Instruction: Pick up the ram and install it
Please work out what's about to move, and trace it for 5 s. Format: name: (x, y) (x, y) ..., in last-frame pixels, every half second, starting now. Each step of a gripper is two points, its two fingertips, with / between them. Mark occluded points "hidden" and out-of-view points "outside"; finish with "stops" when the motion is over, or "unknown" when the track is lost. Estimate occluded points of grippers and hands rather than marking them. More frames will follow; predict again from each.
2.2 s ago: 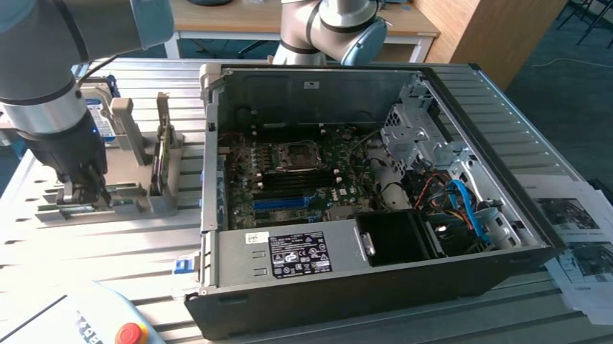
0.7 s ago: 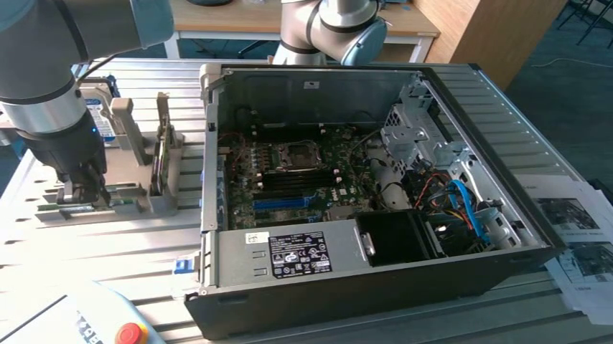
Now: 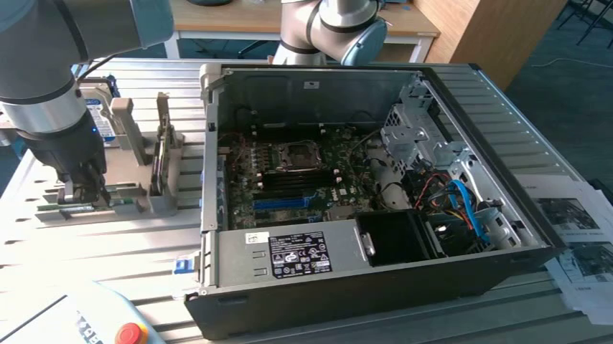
green RAM stick: (86, 205) (86, 205) (85, 204) (83, 203) (82, 200) (80, 198) (78, 195) (76, 193) (75, 191) (73, 188) (70, 185)
gripper: (113, 208)/(113, 208) (113, 208)/(113, 208) (112, 206)/(112, 207) (111, 205)/(111, 205) (110, 202)/(110, 203) (109, 200)/(109, 201) (108, 197)/(107, 198) (106, 195)/(106, 196) (105, 192)/(104, 193) (103, 189)/(103, 189) (101, 185)/(101, 186)

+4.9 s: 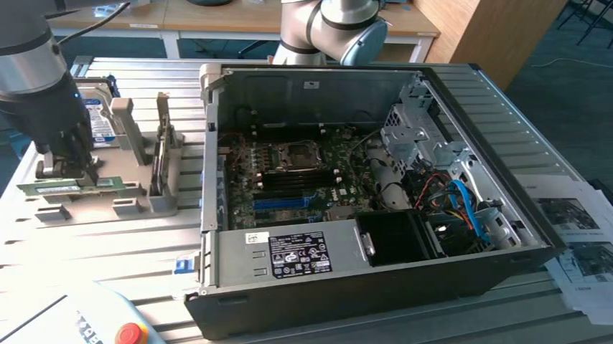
green RAM stick: (71, 185) (68, 182) (66, 179) (63, 177) (60, 172) (57, 168) (53, 164) (50, 159) (47, 155) (43, 150) (40, 146)
gripper: (102, 186)/(101, 187) (100, 183)/(99, 183) (98, 179)/(97, 180) (96, 176)/(96, 177) (94, 173)/(94, 173) (92, 168)/(91, 168) (89, 163)/(88, 164) (86, 158)/(86, 159) (84, 154)/(83, 154) (81, 149)/(80, 150) (78, 144)/(78, 145)

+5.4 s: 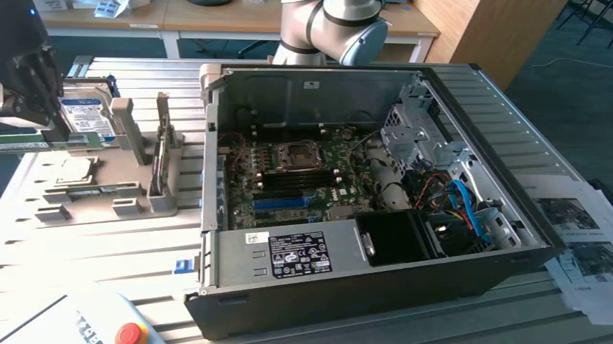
green RAM stick: (37, 142) (34, 138) (31, 134) (28, 130) (25, 127) (23, 124) (23, 124) (25, 124) (30, 124) (38, 125) (47, 125)
gripper: (76, 141)/(75, 142) (74, 137)/(73, 138) (71, 132)/(71, 133) (69, 128)/(68, 129) (66, 124)/(65, 125) (65, 122)/(64, 123) (65, 122)/(64, 123) (65, 122)/(64, 123) (68, 122)/(67, 123) (79, 124)/(79, 125) (86, 124)/(85, 125)

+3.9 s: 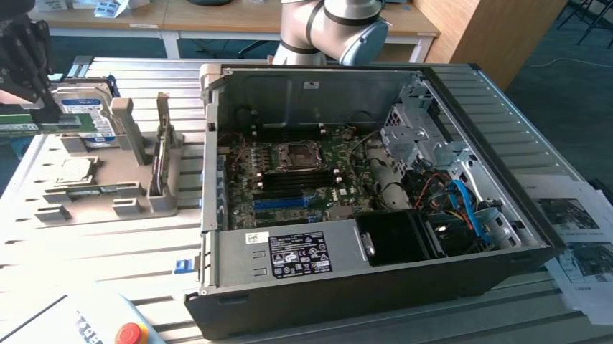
green RAM stick: (28, 124) (37, 125) (45, 125) (54, 126) (63, 126) (72, 127) (81, 127) (90, 128) (100, 129) (109, 129) (119, 130)
gripper: (67, 122)/(66, 123) (78, 124)/(77, 124) (84, 124)/(84, 125) (91, 125)/(90, 126) (97, 126)/(97, 127) (105, 127)/(104, 127) (113, 128)/(113, 128) (121, 129)/(120, 129) (128, 130)/(127, 130) (135, 130)/(134, 131) (143, 131)/(142, 132)

